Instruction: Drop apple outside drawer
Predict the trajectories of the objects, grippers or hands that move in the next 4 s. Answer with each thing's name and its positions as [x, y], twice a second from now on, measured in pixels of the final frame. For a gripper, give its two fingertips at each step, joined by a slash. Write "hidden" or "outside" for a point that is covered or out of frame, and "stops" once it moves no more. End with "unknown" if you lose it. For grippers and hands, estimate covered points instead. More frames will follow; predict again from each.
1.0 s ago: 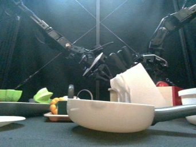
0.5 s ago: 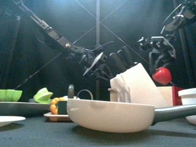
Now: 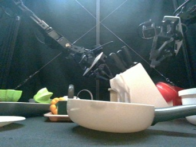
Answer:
left gripper: [113, 83]/[115, 81] [111, 82]/[113, 80] [110, 83]/[112, 82] [104, 84]/[106, 82] [95, 79]/[97, 77] [92, 76]/[94, 73] [98, 76]/[100, 73] [108, 78]/[110, 75] [115, 82]/[117, 79]
right gripper: [152, 67]/[154, 66] [152, 61]/[156, 62] outside outside outside outside [190, 95]/[193, 95] [182, 96]/[187, 96] [182, 98]/[187, 98]

